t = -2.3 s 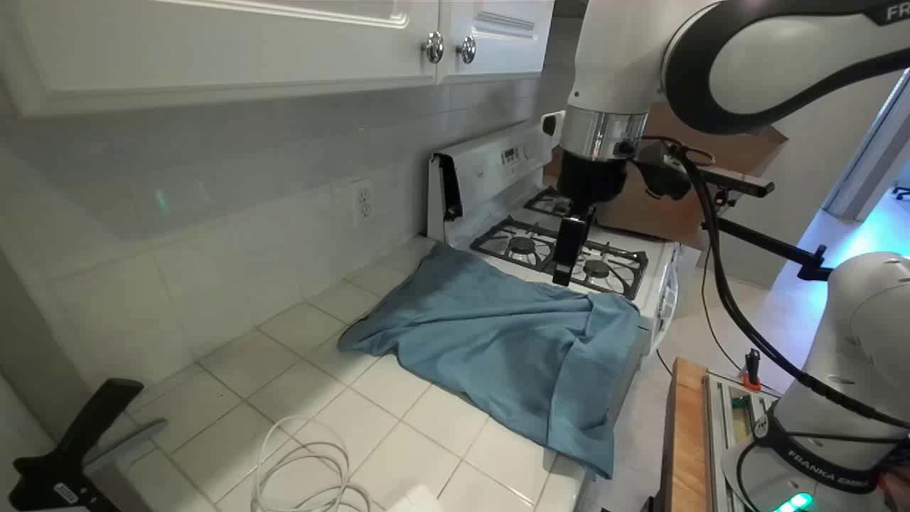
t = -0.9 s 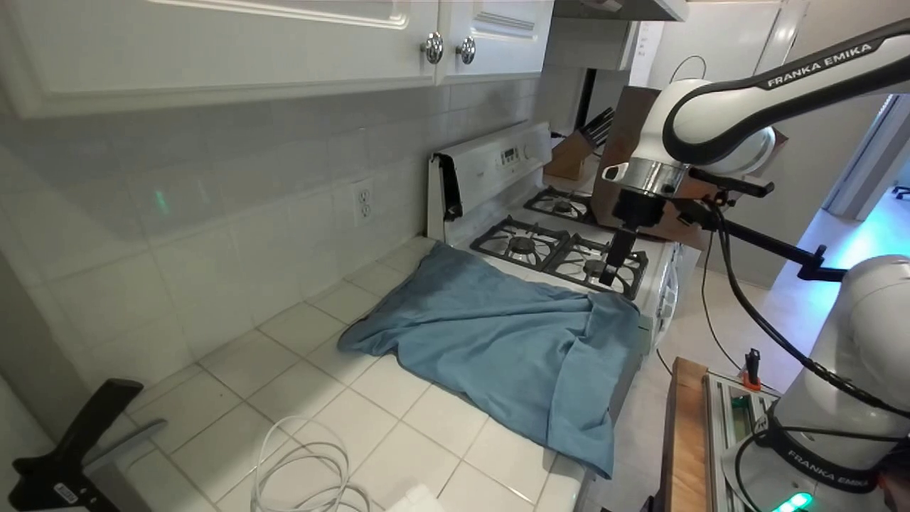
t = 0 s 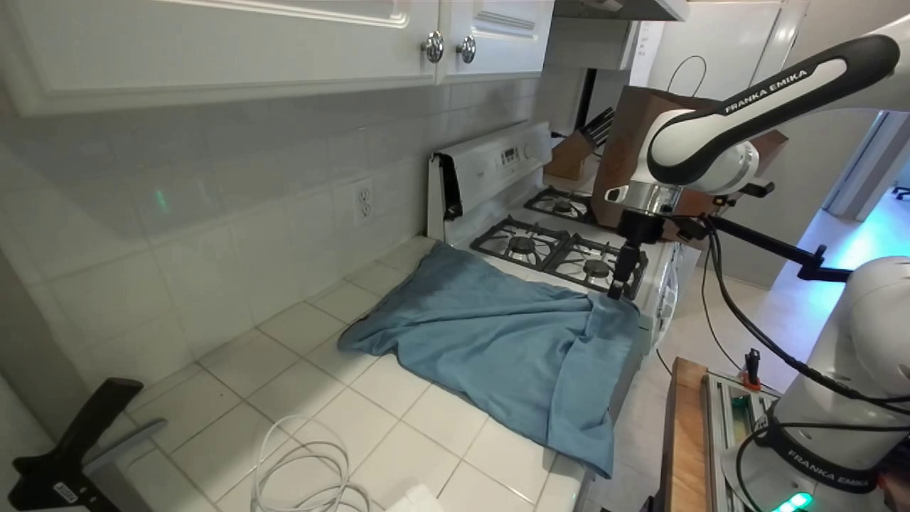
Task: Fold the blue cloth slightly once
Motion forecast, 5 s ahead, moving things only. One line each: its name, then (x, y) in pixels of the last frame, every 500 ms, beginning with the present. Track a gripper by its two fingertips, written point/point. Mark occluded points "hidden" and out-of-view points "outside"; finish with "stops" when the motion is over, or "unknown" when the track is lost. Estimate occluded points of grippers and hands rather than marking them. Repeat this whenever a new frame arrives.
blue cloth: (500, 344) (500, 344) (500, 344) (500, 344) (500, 344) (499, 343) (498, 343) (498, 348) (496, 354) (493, 360) (491, 365)
gripper: (617, 289)/(613, 298) (628, 296)/(630, 305) (624, 296)/(625, 305) (615, 305)/(616, 312) (606, 310)/(606, 313) (604, 310)/(604, 310) (585, 296)/(585, 296) (580, 316)/(580, 317) (582, 338)/(582, 339) (583, 378)/(583, 379) (574, 423)/(575, 424)

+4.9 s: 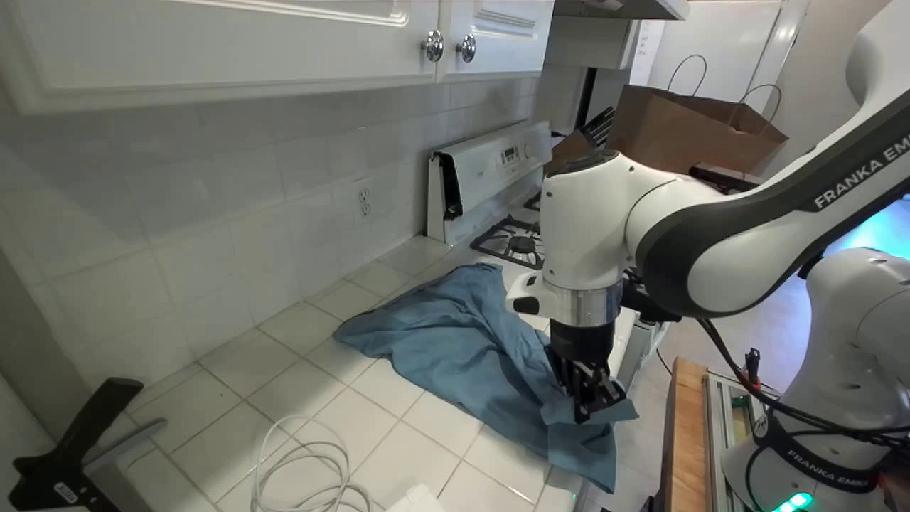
gripper: (579, 414)/(581, 415) (555, 437)/(560, 442) (529, 378)/(550, 403) (537, 282)/(545, 303) (546, 266)/(535, 276) (537, 261)/(517, 261) (537, 259)/(517, 259) (525, 259)/(504, 259) (503, 270)/(490, 270) (489, 270)/(489, 270) (476, 262)/(476, 262)

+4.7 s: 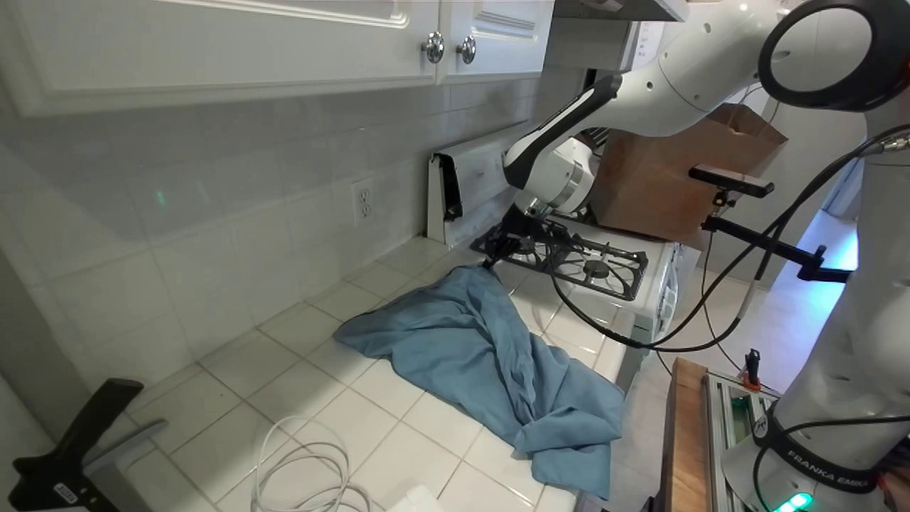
gripper: (487, 268)/(486, 268) (466, 254)/(465, 254) (426, 252)/(426, 252) (394, 269)/(393, 270) (364, 278)/(363, 278) (351, 263)/(350, 263) (352, 277)/(351, 277) (360, 303)/(356, 305) (379, 252)/(361, 264) (452, 243)/(430, 264) (538, 238)/(522, 258)

